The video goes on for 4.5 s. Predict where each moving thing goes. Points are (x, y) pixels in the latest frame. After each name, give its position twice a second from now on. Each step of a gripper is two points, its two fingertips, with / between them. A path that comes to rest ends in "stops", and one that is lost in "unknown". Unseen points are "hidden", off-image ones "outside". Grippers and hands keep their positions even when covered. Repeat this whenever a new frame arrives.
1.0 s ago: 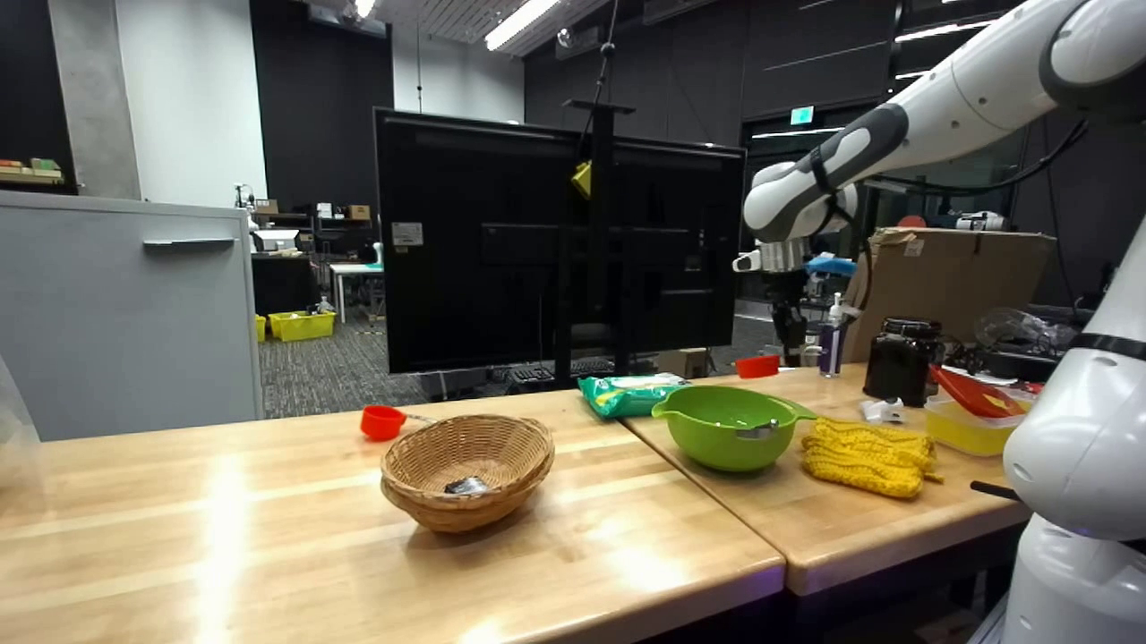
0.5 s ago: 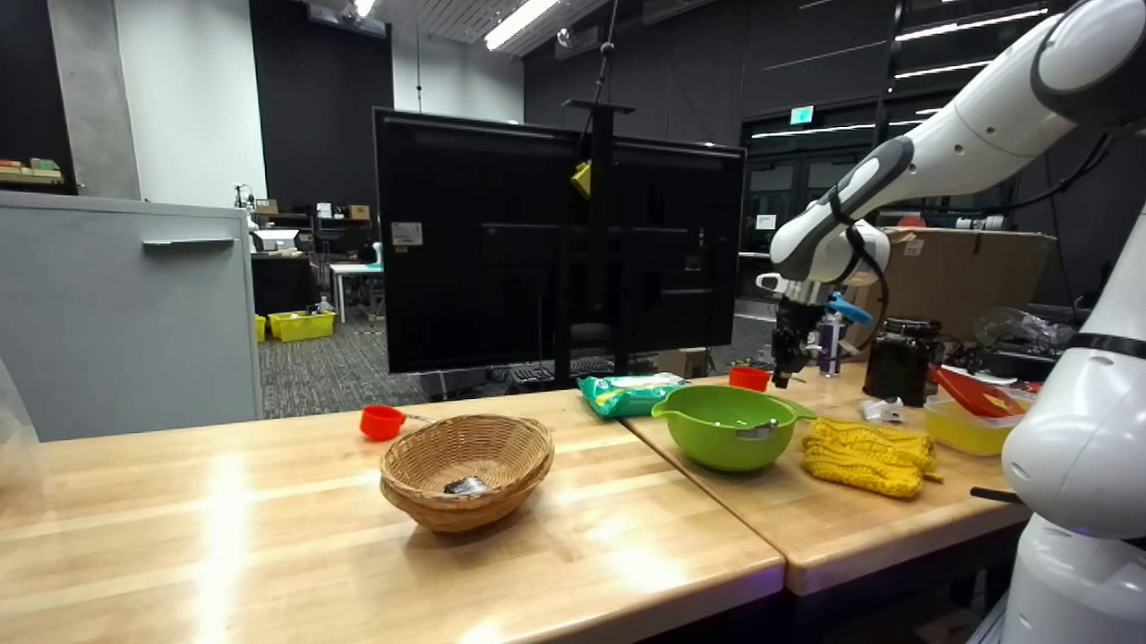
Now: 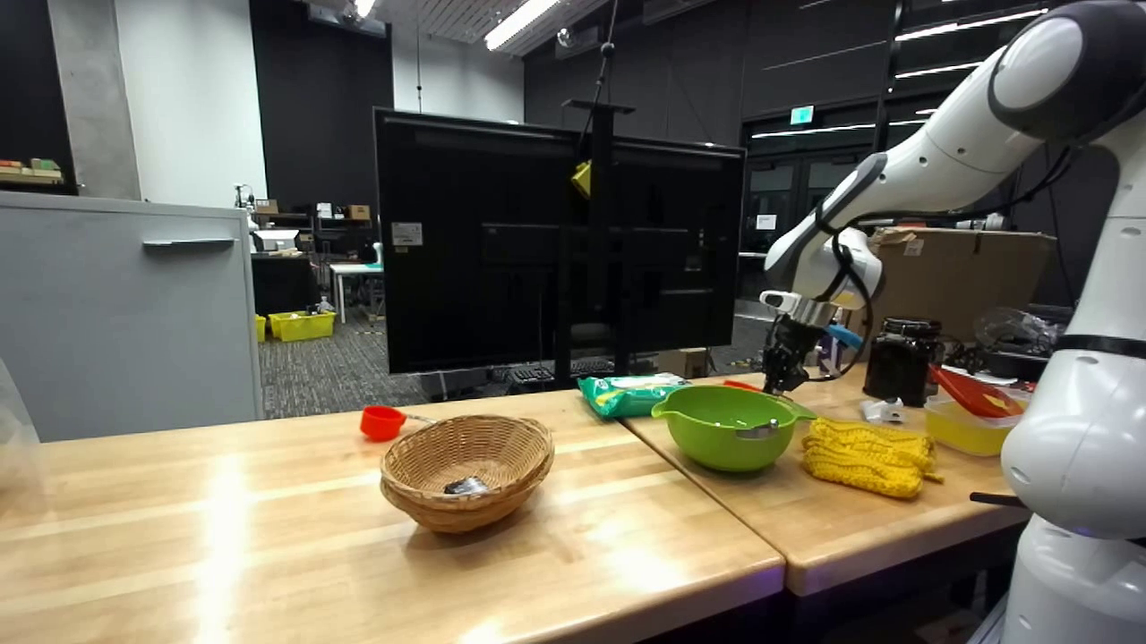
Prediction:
gripper: (766, 399)/(769, 403) (773, 403)/(777, 407) (771, 394)/(788, 407) (786, 377)/(812, 391) (788, 343)/(818, 352) (765, 325)/(805, 331) (781, 318)/(829, 322) (857, 316)/(911, 322) (963, 310)/(1026, 318) (984, 306)/(1046, 313)

